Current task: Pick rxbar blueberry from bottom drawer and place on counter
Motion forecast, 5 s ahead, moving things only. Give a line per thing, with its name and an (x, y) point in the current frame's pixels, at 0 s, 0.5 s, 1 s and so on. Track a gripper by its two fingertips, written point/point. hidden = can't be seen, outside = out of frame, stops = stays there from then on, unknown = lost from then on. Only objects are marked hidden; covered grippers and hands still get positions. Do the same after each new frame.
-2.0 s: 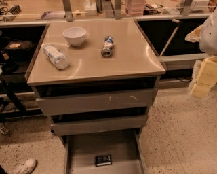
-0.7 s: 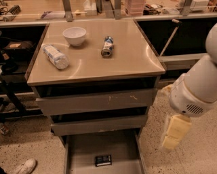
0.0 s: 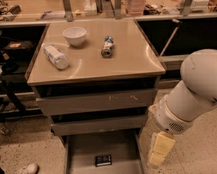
robot gripper with yellow fingers: (152, 167)/(149, 109) (147, 173)/(146, 126) (141, 173)/(144, 137) (137, 173)/(144, 143) (137, 173)/(143, 144) (131, 170)/(135, 138) (123, 164)/(126, 133) (122, 165)/(125, 135) (119, 168)/(123, 139) (119, 170)/(123, 142) (117, 171)/(121, 144)

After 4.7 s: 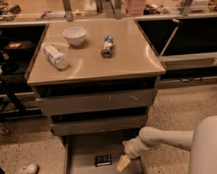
robot gripper with yellow fingers: (118, 170)/(123, 143) (116, 172)/(120, 145) (114, 172)/(118, 147) (112, 172)/(116, 148) (110, 172)/(113, 149) (108, 173)/(112, 149) (107, 173)/(110, 149) (105, 173)/(109, 149) (103, 173)/(107, 149) (103, 173)/(106, 149) (102, 173)/(104, 150)

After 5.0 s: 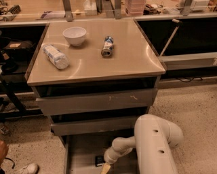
dark blue rxbar blueberry bar: (103, 161) (103, 161) (103, 161) (103, 161) (104, 161) (104, 161) (104, 161) (105, 162) (107, 161) (110, 160) (116, 157)
robot gripper with yellow fingers: (102, 173)/(104, 150) (104, 173)/(105, 150) (106, 173)/(106, 150) (105, 171)/(105, 152) (103, 167)/(104, 154) (102, 165)/(104, 156) (103, 165)/(104, 156) (103, 166)/(105, 156) (105, 165)/(107, 155) (107, 164)/(110, 154) (113, 160)/(116, 151)

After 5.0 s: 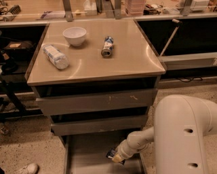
dark blue rxbar blueberry bar: (116, 157) (117, 155) (120, 152) (123, 147) (124, 142) (126, 138) (129, 134) (132, 126) (134, 117) (136, 107) (139, 94)
robot gripper with yellow fingers: (113, 160)/(116, 151) (114, 158)/(117, 148) (117, 155)/(120, 145) (120, 152)/(123, 141) (120, 147)/(124, 135) (122, 143)/(126, 131) (124, 139)/(128, 127) (127, 130)/(131, 118) (129, 122)/(133, 109) (131, 112)/(135, 99) (134, 99)/(139, 85)

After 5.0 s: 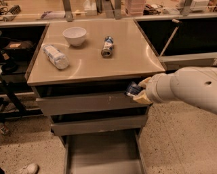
dark blue rxbar blueberry bar: (139, 94) (141, 88) (143, 82) (143, 68) (141, 57) (138, 53) (134, 51) (130, 53) (127, 55) stops
robot gripper with yellow fingers: (134, 99)/(139, 85) (135, 93)/(141, 79) (137, 87)/(143, 73) (137, 73)/(143, 59) (136, 62)/(141, 48) (133, 57)/(139, 44) (129, 56)/(135, 43) (125, 57)/(130, 45) (123, 59)/(128, 47) (122, 59)/(128, 47) (123, 58)/(128, 45)

